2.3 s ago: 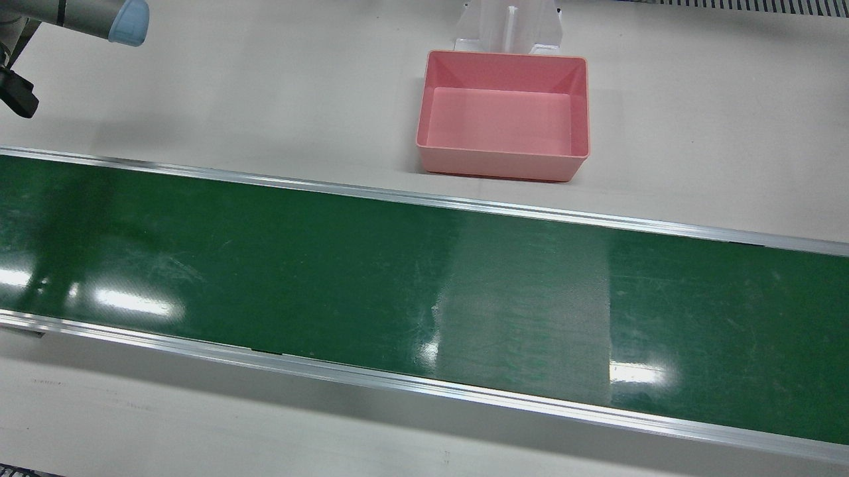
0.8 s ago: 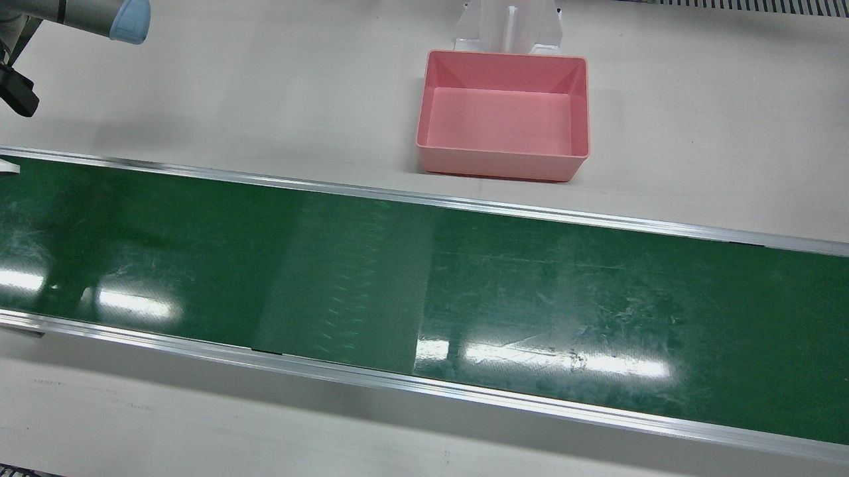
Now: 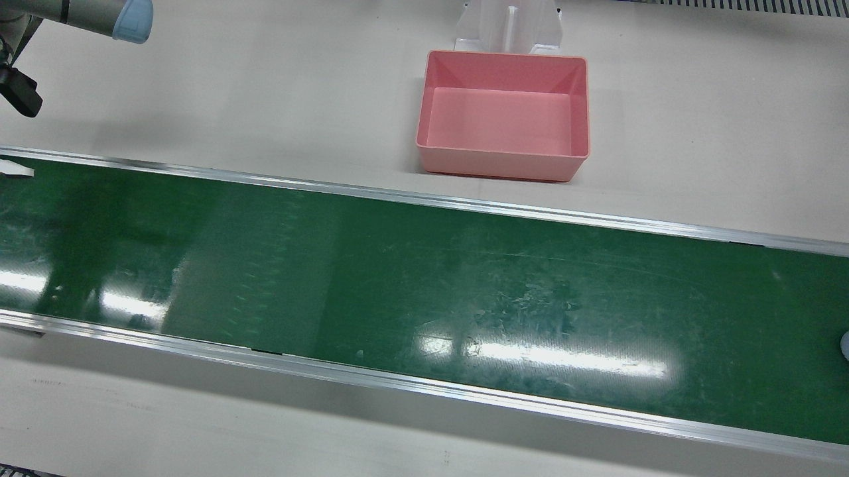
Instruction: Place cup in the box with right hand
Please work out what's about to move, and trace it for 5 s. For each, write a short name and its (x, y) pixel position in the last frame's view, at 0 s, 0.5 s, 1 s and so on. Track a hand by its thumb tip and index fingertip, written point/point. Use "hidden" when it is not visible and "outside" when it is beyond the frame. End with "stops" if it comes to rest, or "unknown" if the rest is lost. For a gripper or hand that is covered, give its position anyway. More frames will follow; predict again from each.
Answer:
light blue plastic cup: (848, 334) (817, 325) (753, 315) (684, 305) (614, 295) (541, 285) (468, 275) (399, 265) (335, 257) (271, 249) (211, 241)
white five-fingered robot hand: (32, 172)/(0, 270) (31, 172)/(0, 270) (26, 172)/(0, 271) (21, 172)/(0, 271) (17, 172)/(0, 272) (28, 174)/(0, 273) (40, 176)/(0, 275) (48, 177)/(0, 277) (52, 180)/(0, 279) (61, 182)/(4, 282) (82, 184)/(20, 285)

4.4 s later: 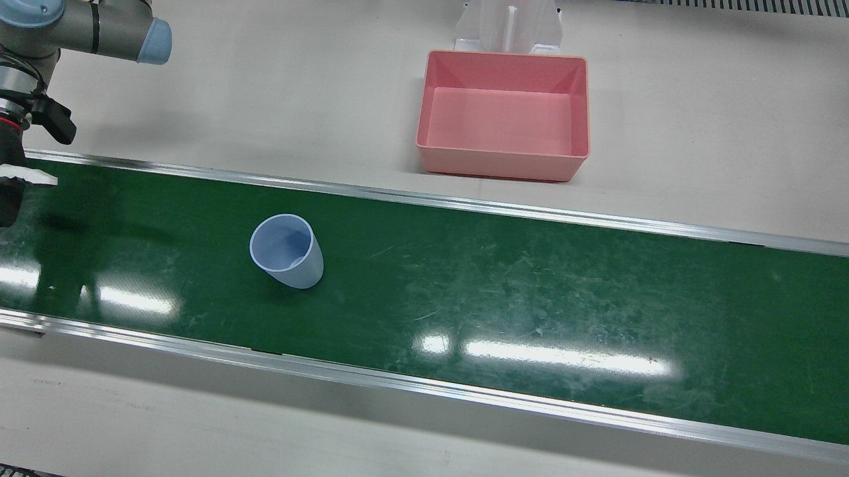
light blue plastic cup: (287, 250) (227, 243) (167, 235) (124, 225) (88, 214) (53, 203) (181, 145) (320, 83) (420, 54) (481, 56) (487, 91)
white five-fingered robot hand: (56, 182)/(0, 281) (76, 183)/(16, 284) (97, 185)/(32, 287) (99, 185)/(43, 281) (94, 184)/(50, 272) (88, 183)/(58, 263) (207, 120)/(201, 201) (335, 52)/(352, 135) (428, 24)/(458, 102) (472, 21)/(503, 92) (430, 31)/(450, 96)

